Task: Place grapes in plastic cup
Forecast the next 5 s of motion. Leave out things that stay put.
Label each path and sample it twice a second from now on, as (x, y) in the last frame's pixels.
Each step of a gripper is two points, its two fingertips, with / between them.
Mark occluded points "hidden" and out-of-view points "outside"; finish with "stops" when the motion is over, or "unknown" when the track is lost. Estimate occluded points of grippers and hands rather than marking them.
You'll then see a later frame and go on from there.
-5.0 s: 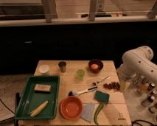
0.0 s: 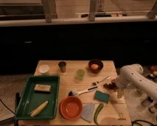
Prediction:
bunch of dark red grapes: (112, 86) (112, 86) (112, 86) (112, 86) (112, 86) (112, 88) (112, 90) (110, 89) (108, 86) (106, 83) (104, 80)
robot's right gripper: (119, 97)/(112, 82) (120, 97)/(113, 82) (120, 97)/(114, 82) (121, 97)/(114, 82) (120, 97)/(113, 83) (116, 93)/(114, 87) (115, 91)/(114, 90) (114, 88)/(114, 87) (113, 84)/(113, 83) (108, 81)/(108, 80) (108, 78)/(107, 77)

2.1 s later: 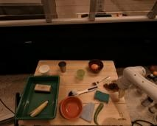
bunch of dark red grapes: (112, 87) (112, 89) (112, 90) (110, 88) (108, 85) (106, 82) (104, 80) (101, 79) (99, 78) (96, 77) (94, 76)
robot's right gripper: (119, 97)/(113, 84) (116, 92)/(114, 88) (115, 90)/(114, 89) (114, 87)/(114, 86) (112, 83)/(112, 82) (109, 80)/(108, 79) (107, 78)/(106, 77) (104, 76)/(103, 75) (100, 74)/(99, 73) (98, 72)/(97, 71) (96, 70)/(95, 70)

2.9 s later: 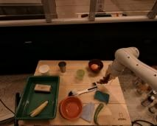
bunch of dark red grapes: (104, 80) (102, 79) (99, 78) (97, 77) (94, 77) (92, 76) (89, 75) (87, 74) (84, 73) (82, 72) (79, 71)
robot's right gripper: (108, 78)/(107, 77) (104, 76)/(103, 75) (102, 74)/(101, 74) (99, 72)/(98, 72) (96, 71)/(95, 70) (92, 69)/(91, 69) (89, 69)/(88, 68) (86, 69)/(85, 69) (84, 70)/(83, 69) (83, 70)/(82, 69) (81, 69)/(80, 68)

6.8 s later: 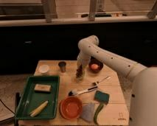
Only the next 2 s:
bunch of dark red grapes: (79, 72) (79, 73) (79, 74) (80, 74) (80, 75)
robot's right gripper: (81, 70)/(80, 69) (84, 72)/(75, 68) (87, 74)/(73, 69) (87, 73)/(73, 68) (88, 71)/(73, 66)

